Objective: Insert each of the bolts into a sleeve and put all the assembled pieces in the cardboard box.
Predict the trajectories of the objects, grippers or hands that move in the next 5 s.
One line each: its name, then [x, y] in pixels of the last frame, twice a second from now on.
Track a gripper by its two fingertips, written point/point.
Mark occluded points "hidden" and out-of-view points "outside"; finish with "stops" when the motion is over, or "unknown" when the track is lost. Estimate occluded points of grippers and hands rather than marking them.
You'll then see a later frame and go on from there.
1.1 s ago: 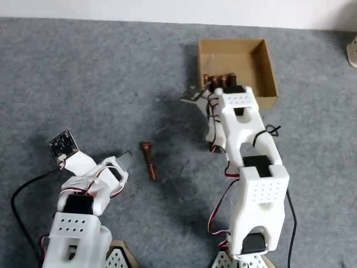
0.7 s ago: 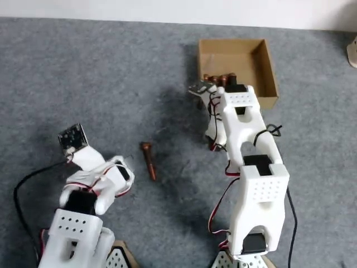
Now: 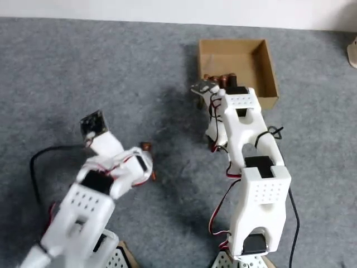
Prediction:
copper bolt: [149, 161] [149, 161] [149, 161] [150, 160] [145, 156] [144, 138] [155, 116] [171, 110] [179, 117] [185, 125] [191, 139]
black sleeve: hidden hidden hidden hidden hidden hidden [203, 132] [199, 135] [194, 142] [191, 147] [192, 146]
left gripper: [137, 160]/[148, 157] [141, 160]/[158, 152] [141, 160]/[158, 152] [143, 157]/[153, 152] [140, 148]/[147, 145] [139, 126]/[147, 123] [148, 104]/[157, 101] [164, 99]/[174, 96] [173, 106]/[182, 104] [179, 115]/[189, 113] [184, 132]/[202, 136]
right gripper: [215, 147]/[228, 140] [215, 147]/[226, 140] [215, 147]/[226, 140] [216, 148]/[226, 141] [217, 153]/[227, 148] [209, 146]/[220, 143] [198, 135]/[210, 132] [192, 137]/[205, 133] [188, 143]/[200, 139] [186, 147]/[197, 142] [187, 146]/[200, 142]

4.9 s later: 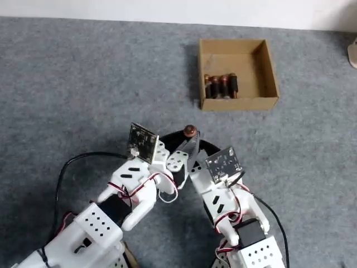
copper bolt: [190, 138] [195, 142] [212, 140] [223, 138] [239, 99] [244, 69] [239, 75] hidden hidden [258, 84] [258, 84]
black sleeve: [192, 146] [195, 147] [212, 142] [223, 139] [239, 99] [244, 68] [239, 74] hidden hidden [259, 80] [259, 80]
left gripper: [186, 132]/[199, 132] [176, 132]/[218, 152] [137, 122]/[190, 135] [127, 143]/[178, 151] [127, 145]/[177, 151] [127, 145]/[177, 151] [127, 145]/[178, 151] [127, 145]/[177, 151] [118, 140]/[143, 141] [112, 144]/[121, 142] [109, 160]/[116, 161]
right gripper: [187, 146]/[199, 142] [189, 146]/[202, 141] [205, 141]/[219, 138] [216, 140]/[229, 138] [233, 101]/[245, 99] [239, 70]/[250, 69] [235, 78]/[246, 77] [245, 80]/[257, 80] [252, 90]/[266, 91] [255, 115]/[269, 116] [252, 162]/[262, 164]

